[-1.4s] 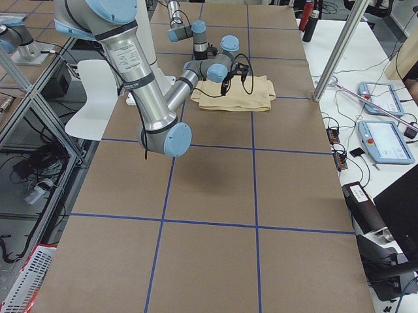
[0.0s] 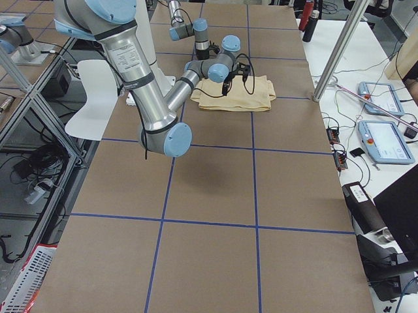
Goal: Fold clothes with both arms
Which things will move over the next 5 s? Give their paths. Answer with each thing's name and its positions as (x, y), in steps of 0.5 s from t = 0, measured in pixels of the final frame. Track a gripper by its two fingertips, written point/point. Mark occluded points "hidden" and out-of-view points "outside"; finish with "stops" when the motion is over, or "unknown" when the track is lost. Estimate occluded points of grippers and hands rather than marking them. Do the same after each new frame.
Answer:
robot's right gripper: (229, 82)/(225, 95) (229, 83)/(225, 96) (229, 83)/(225, 96) (229, 83)/(225, 96) (228, 82)/(224, 95) (219, 84)/(212, 95) (207, 88)/(198, 97) (202, 91)/(194, 99) (203, 93)/(195, 101) (203, 95)/(195, 102) (202, 96)/(197, 101)

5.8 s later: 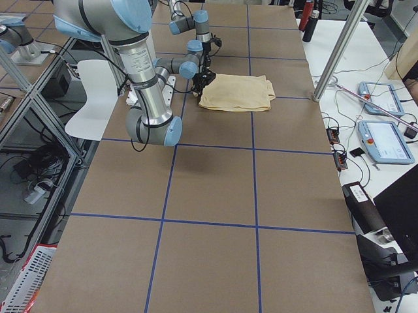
pale yellow shirt: (236, 92) (232, 93) (229, 93) (227, 93) (225, 93) (228, 93) (232, 93) (235, 93) stops
robot's left gripper: (208, 73)/(208, 73) (207, 73)/(207, 73) (194, 74)/(194, 74) (189, 71)/(189, 71) (204, 64)/(205, 65) (225, 63)/(225, 63) (242, 70)/(242, 70) (249, 72)/(249, 72) stops
robot's right gripper: (201, 96)/(200, 96) (198, 98)/(198, 98) (188, 93)/(187, 93) (186, 89)/(186, 89) (204, 87)/(203, 87) (222, 86)/(221, 87) (243, 88)/(242, 89) (248, 93)/(247, 94) (249, 96)/(249, 97) (250, 96)/(250, 96) (253, 97)/(250, 102)

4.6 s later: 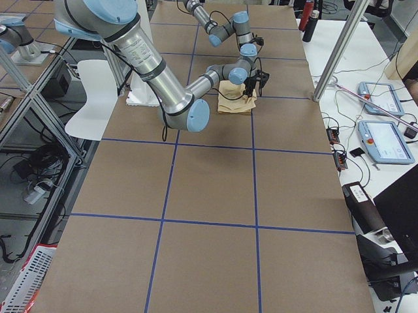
robot's left gripper: (251, 74)/(251, 74) (251, 74)/(251, 74) (251, 70)/(254, 73) (254, 59)/(257, 63) (256, 52)/(259, 56) (257, 50)/(260, 54) (257, 49)/(259, 54) (256, 49)/(259, 53) (256, 49)/(259, 53) (259, 46)/(261, 50) (262, 33)/(264, 37)
robot's right gripper: (250, 97)/(250, 97) (254, 96)/(250, 103) (259, 91)/(252, 102) (256, 87)/(251, 98) (242, 83)/(239, 94) (236, 86)/(235, 96) (241, 86)/(241, 95) (249, 84)/(250, 93) (258, 85)/(259, 94) (265, 79)/(267, 89) (271, 74)/(272, 85)

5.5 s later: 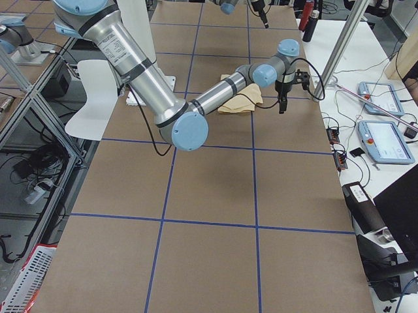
robot's left gripper: (264, 24)/(267, 29) (260, 24)/(262, 29) (256, 14)/(255, 21) outside outside outside outside outside outside stops
robot's right gripper: (280, 96)/(281, 109) (277, 131)/(280, 146) (274, 161)/(278, 177) (265, 187)/(270, 205) (252, 197)/(255, 218) (242, 187)/(244, 209) (227, 192)/(229, 215) (225, 195)/(226, 217) (225, 194)/(226, 217) (226, 194)/(227, 217) (228, 196)/(228, 219)

